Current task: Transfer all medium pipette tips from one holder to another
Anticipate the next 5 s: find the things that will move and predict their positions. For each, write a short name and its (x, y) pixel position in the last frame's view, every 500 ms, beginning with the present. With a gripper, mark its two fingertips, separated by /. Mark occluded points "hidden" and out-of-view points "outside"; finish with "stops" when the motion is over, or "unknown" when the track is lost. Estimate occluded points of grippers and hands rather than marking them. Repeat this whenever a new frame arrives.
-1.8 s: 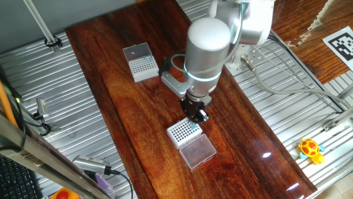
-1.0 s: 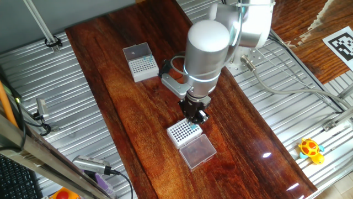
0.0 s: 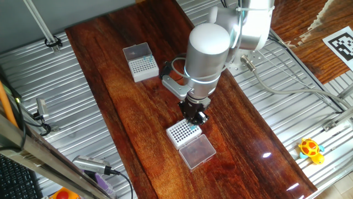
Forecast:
gripper: (191, 124)/(189, 123) (191, 123)/(190, 122) (192, 124)/(185, 118) (182, 105)/(176, 101) (177, 90)/(173, 88) (174, 90)/(174, 90) (175, 90)/(175, 90) (175, 89)/(175, 89) (165, 76)/(165, 76) (153, 62)/(153, 62) (148, 56)/(148, 56)

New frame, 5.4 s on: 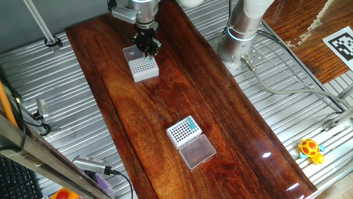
blue pipette tip: (151, 60) (151, 60) (151, 60) (151, 60) (151, 60) (151, 60) (151, 59) (149, 54) (153, 59) (160, 72) (167, 84)
gripper: (151, 57)/(148, 56) (153, 57)/(149, 56) (155, 58)/(148, 55) (153, 57)/(149, 55) (153, 59)/(149, 58) (153, 60)/(149, 59) (151, 56)/(149, 56) (149, 51)/(148, 50) (154, 62)/(153, 61) (166, 79)/(165, 78) (167, 81)/(166, 80)

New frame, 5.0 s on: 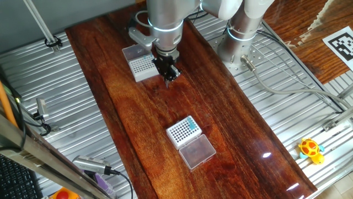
blue pipette tip: (167, 84) (169, 87) (176, 99) (185, 113) (190, 121) (189, 122) (188, 120) stops
gripper: (167, 81)/(166, 80) (167, 81)/(166, 80) (177, 96)/(175, 96) (189, 115)/(188, 114) (193, 120)/(192, 120) (190, 120)/(189, 119) (189, 119)/(188, 118) stops

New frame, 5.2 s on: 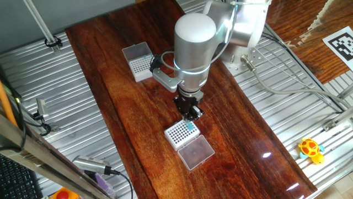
gripper: (187, 120)/(186, 119) (187, 121)/(186, 120) (186, 123)/(185, 122) (186, 121)/(179, 116) (175, 97)/(171, 95) (171, 80)/(167, 78) (170, 81)/(166, 79) (167, 75)/(163, 72) (155, 58)/(151, 56) (148, 48)/(144, 46) (150, 49)/(146, 47)

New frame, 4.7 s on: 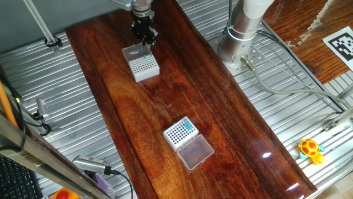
blue pipette tip: (151, 57) (151, 57) (151, 57) (151, 57) (151, 57) (150, 55) (148, 50) (151, 57) (163, 78) (166, 84) (174, 96)
gripper: (148, 47)/(144, 46) (151, 49)/(147, 48) (153, 52)/(149, 51) (153, 53)/(149, 52) (153, 55)/(149, 54) (151, 54)/(150, 53) (149, 47)/(148, 47) (151, 54)/(149, 53) (161, 74)/(160, 73) (165, 81)/(164, 81) (170, 87)/(168, 86)

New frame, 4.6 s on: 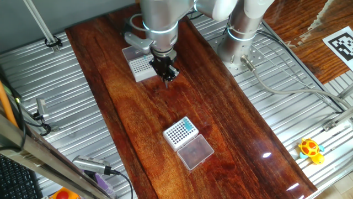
blue pipette tip: (166, 84) (177, 99) (187, 114) (188, 118) (184, 117) (183, 117) (182, 119) stops
gripper: (166, 81)/(165, 80) (176, 95)/(175, 95) (189, 115)/(188, 114) (189, 116)/(188, 115) (185, 114)/(184, 113) (182, 116)/(181, 115) (183, 117)/(182, 116) (184, 118)/(182, 117) (184, 117)/(183, 116) (184, 119)/(183, 118) (184, 117)/(177, 112)

